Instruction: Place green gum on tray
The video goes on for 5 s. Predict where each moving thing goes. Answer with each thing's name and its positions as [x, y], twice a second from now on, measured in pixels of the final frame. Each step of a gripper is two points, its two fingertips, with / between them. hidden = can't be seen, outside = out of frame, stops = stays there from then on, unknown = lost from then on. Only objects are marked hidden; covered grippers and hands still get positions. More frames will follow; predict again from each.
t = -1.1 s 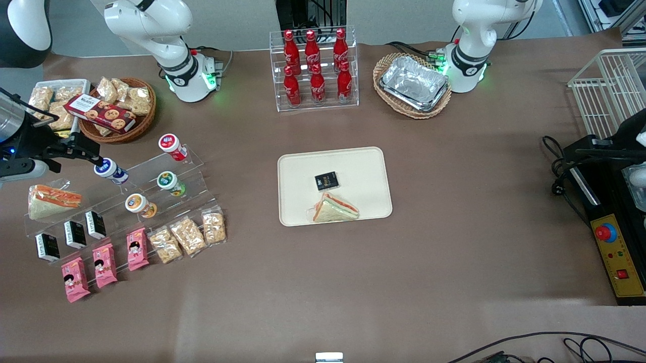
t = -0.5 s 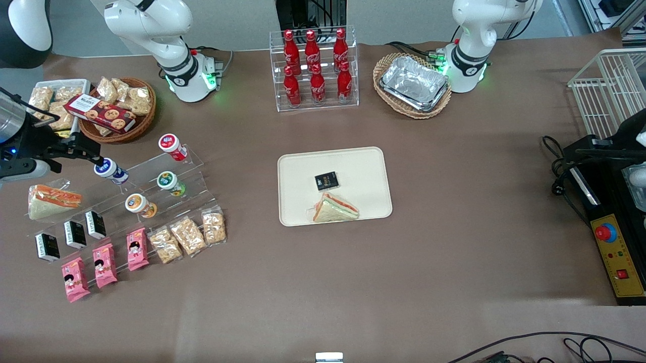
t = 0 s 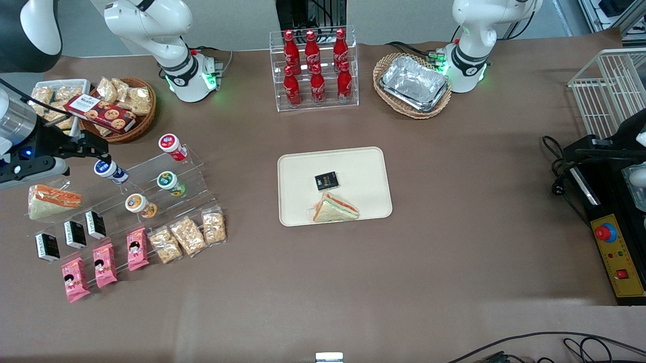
green gum bottle: [171, 184] [171, 184] [171, 184] [171, 184] [171, 184] [171, 184] [172, 184] [173, 184] [169, 182] [173, 175] [207, 163]
gripper: [72, 171]/[110, 161] [100, 173]/[134, 163] [131, 174]/[162, 166] [143, 177]/[172, 169] [152, 177]/[180, 170] [156, 181]/[183, 174] [159, 183]/[186, 176] [167, 183]/[182, 180] [165, 184]/[179, 180] [140, 168]/[156, 164] [156, 148]/[175, 145]

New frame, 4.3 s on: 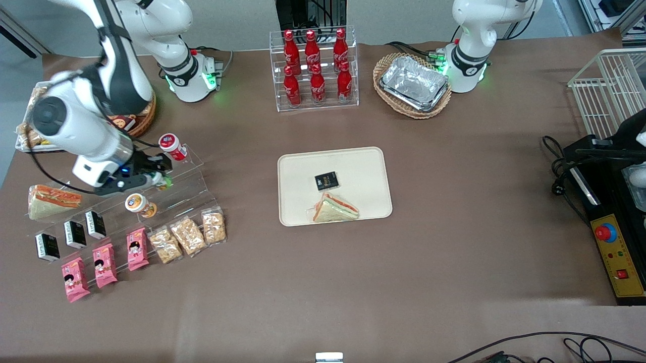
green gum bottle: [160, 179] [195, 168] [229, 156] [272, 156] [288, 164] [297, 170] stops
gripper: [149, 177]/[165, 173] [139, 155]/[156, 151] [203, 138]/[221, 136] [263, 149]/[279, 150] [288, 156]/[301, 159] [292, 166]/[304, 169] [292, 167]/[304, 170] [288, 163]/[309, 169] [283, 162]/[307, 168] [257, 150]/[287, 156] [215, 144]/[251, 143]

